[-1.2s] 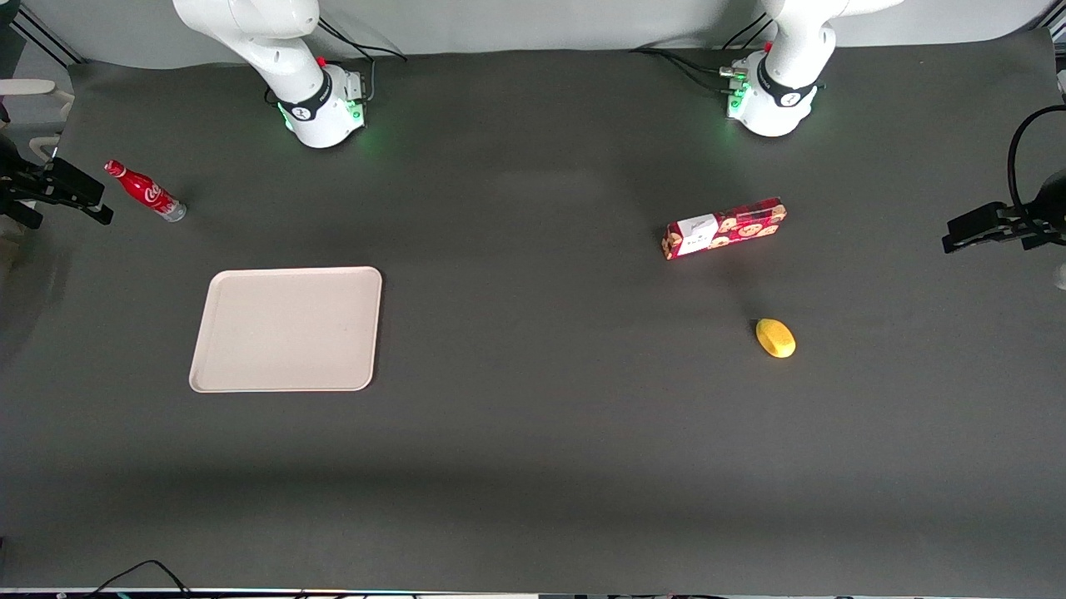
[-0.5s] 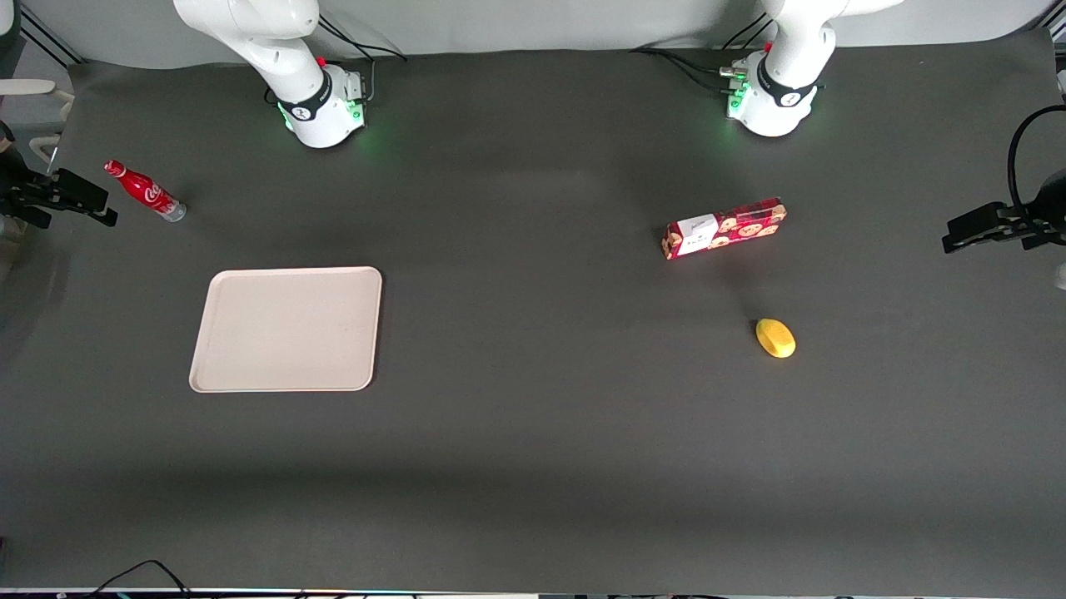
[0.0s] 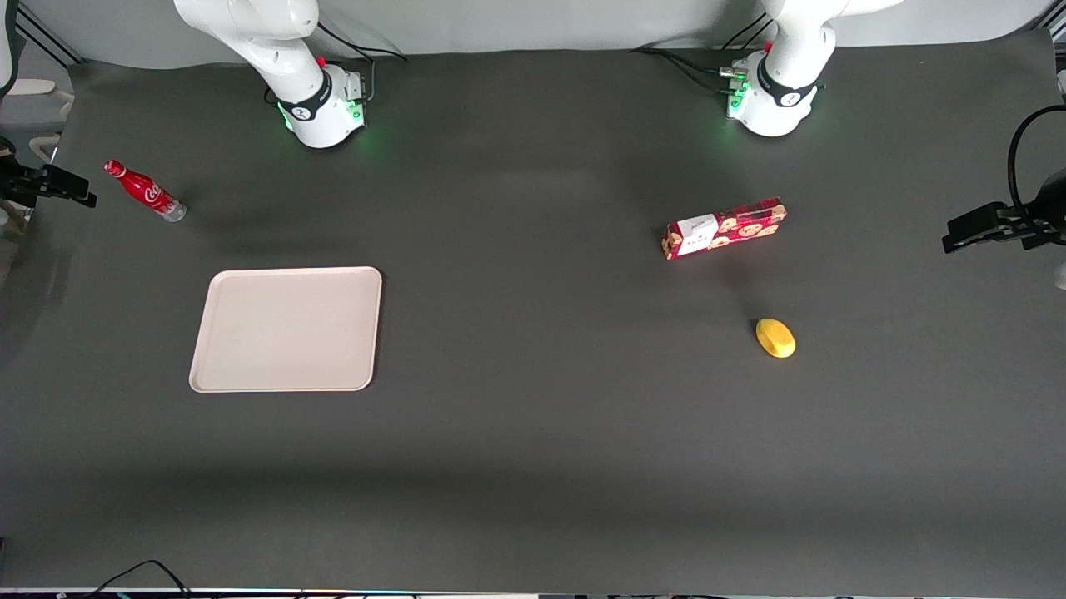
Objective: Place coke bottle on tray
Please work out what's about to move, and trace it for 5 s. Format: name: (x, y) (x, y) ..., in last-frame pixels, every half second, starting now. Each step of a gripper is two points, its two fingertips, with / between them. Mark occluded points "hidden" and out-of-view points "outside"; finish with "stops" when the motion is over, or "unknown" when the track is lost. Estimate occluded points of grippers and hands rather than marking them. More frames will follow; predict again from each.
red coke bottle: (148, 193) (148, 193) (148, 193) (148, 193) (148, 193) (148, 193) (148, 193) (148, 193) (110, 190) (32, 200) (68, 257)
gripper: (42, 203)/(95, 203) (48, 178)/(92, 176) (88, 184)/(130, 182) (100, 177)/(141, 175) (103, 176)/(139, 175) (112, 180)/(140, 179) (122, 182)/(141, 182) (124, 183)/(139, 183) (84, 178)/(101, 178) outside/(9, 181) outside

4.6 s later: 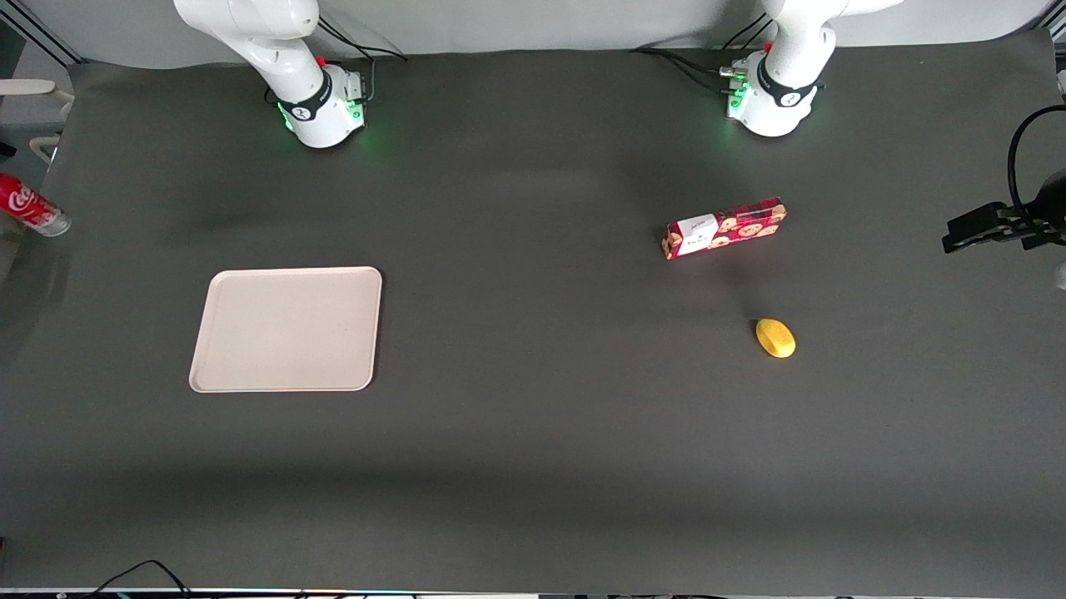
red coke bottle: (22, 201) (75, 265) (129, 329) (176, 357) (193, 345) (203, 344) stops
gripper: outside outside/(3, 271) (93, 345)/(116, 344) (145, 350)/(165, 348) (161, 339)/(179, 337) (172, 339)/(190, 337) (171, 338)/(192, 336) (153, 340)/(201, 335) (107, 346)/(163, 340) (48, 297)/(113, 289) (32, 247)/(99, 238)

